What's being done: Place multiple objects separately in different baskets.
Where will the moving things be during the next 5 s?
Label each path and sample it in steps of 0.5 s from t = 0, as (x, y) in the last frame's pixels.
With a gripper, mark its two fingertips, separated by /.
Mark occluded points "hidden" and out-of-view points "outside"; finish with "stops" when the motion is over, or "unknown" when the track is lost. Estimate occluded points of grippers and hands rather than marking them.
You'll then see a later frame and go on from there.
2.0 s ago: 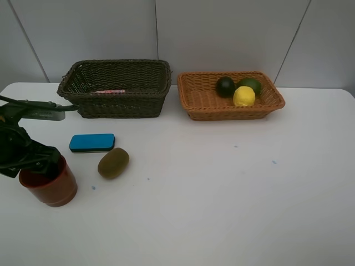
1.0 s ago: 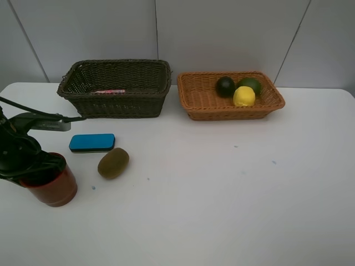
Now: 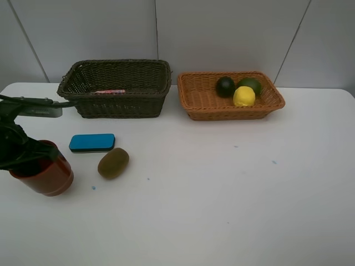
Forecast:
red cup: (43, 168) (30, 71) (47, 38) (73, 52) (86, 71) (93, 84) (93, 84) (92, 86) (90, 87) (95, 86) (97, 84)
gripper: (27, 177)/(32, 175) (9, 78)/(16, 75) (31, 40)/(37, 37) (59, 53)/(65, 51) (72, 73)/(78, 71) (80, 86)/(85, 85) (80, 86)/(85, 85) (77, 88)/(83, 86) (66, 90)/(91, 86) (69, 90)/(97, 85) (61, 76)/(93, 72)

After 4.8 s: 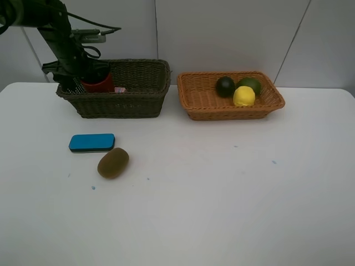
gripper: (70, 90)/(100, 84) (51, 60)/(86, 60) (39, 44)/(78, 47) (53, 41)/(92, 51) (82, 75)/(117, 88) (82, 124)/(113, 140) (86, 143)/(115, 160) (93, 154)/(120, 172) (98, 157)/(123, 175) (101, 158)/(125, 174) (104, 160)/(123, 172)

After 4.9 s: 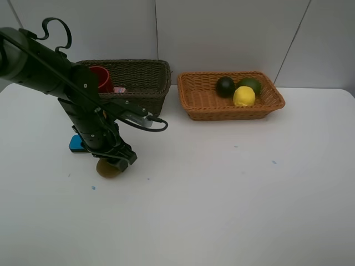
brown kiwi: (112, 163) (112, 163) (110, 149) (133, 93) (161, 70) (186, 69) (194, 78) (201, 88) (204, 92) (204, 95) (205, 97)
gripper: (104, 160)/(123, 172) (104, 160)/(123, 172) (103, 145)/(123, 157) (125, 88)/(147, 100) (152, 65)/(173, 77) (179, 65)/(195, 76) (187, 75)/(203, 85) (194, 85)/(209, 94) (194, 87)/(212, 97) (193, 87)/(213, 97) (191, 87)/(214, 98)

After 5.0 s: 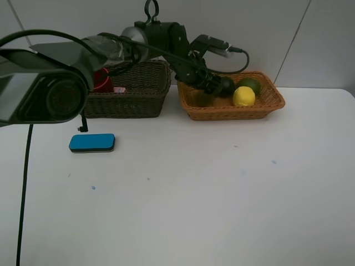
gripper: (191, 87)/(214, 98) (181, 80)/(206, 92) (170, 51)/(194, 69) (141, 80)/(155, 95) (104, 108)/(108, 125) (92, 120)/(94, 140) (94, 130)/(97, 151) (96, 133)/(99, 153) (98, 133)/(101, 150) stops

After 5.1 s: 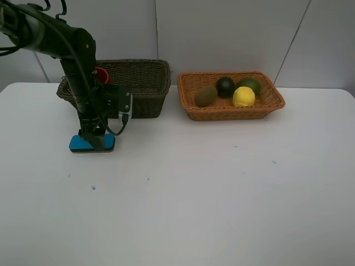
gripper: (98, 133)/(100, 150) (97, 133)/(100, 151) (96, 132)/(99, 151) (95, 134)/(97, 154) (94, 137)/(96, 159) (94, 136)/(96, 157) (95, 137)/(97, 158) (95, 137)/(98, 157) (95, 138)/(98, 159) stops

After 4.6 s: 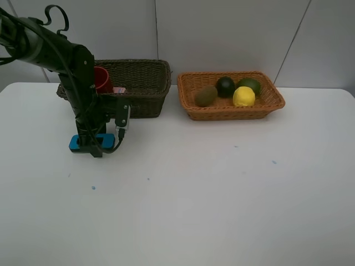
blue board eraser: (92, 143) (90, 145) (88, 146) (78, 127) (93, 85) (118, 55) (140, 56) (140, 76) (140, 83) (140, 85) (145, 92)
gripper: (96, 140)/(98, 157) (94, 140)/(96, 157) (92, 140)/(93, 156) (84, 119)/(85, 137) (91, 81)/(100, 95) (112, 50)/(128, 61) (135, 49)/(153, 57) (135, 67)/(153, 73) (136, 75)/(153, 80) (136, 76)/(154, 81) (133, 76)/(159, 82)

